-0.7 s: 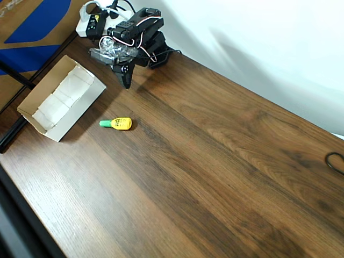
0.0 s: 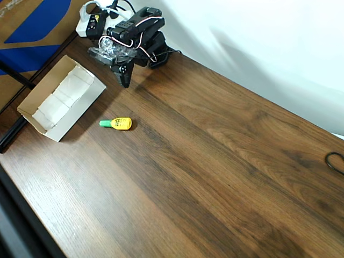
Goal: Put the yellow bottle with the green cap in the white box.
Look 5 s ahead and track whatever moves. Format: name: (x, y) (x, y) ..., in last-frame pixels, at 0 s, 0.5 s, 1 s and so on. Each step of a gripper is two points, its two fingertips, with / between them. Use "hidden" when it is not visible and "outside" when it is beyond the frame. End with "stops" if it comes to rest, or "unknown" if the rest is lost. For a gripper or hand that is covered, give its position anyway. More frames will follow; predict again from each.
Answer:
yellow bottle with green cap: (118, 124) (118, 124) (118, 124) (118, 124) (118, 124) (118, 124) (118, 121) (118, 115) (114, 105) (98, 96) (77, 87)
gripper: (107, 95)/(107, 95) (98, 93)/(98, 93) (91, 96)/(91, 96) (87, 112)/(87, 112) (92, 129)/(95, 127) (100, 135)/(110, 126) (107, 137)/(115, 127) (107, 136)/(113, 128) (104, 134)/(107, 131) (79, 117)/(83, 115) (48, 101)/(53, 101)

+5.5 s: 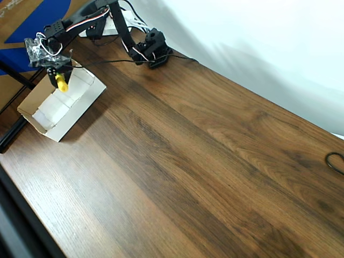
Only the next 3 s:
yellow bottle with green cap: (60, 80) (66, 94) stops
gripper: (27, 89)/(33, 90) (23, 82)/(35, 84) (47, 99)/(47, 99) (77, 99)/(77, 99) (95, 99)/(95, 99) (106, 96)/(106, 96) (107, 96)/(107, 96)

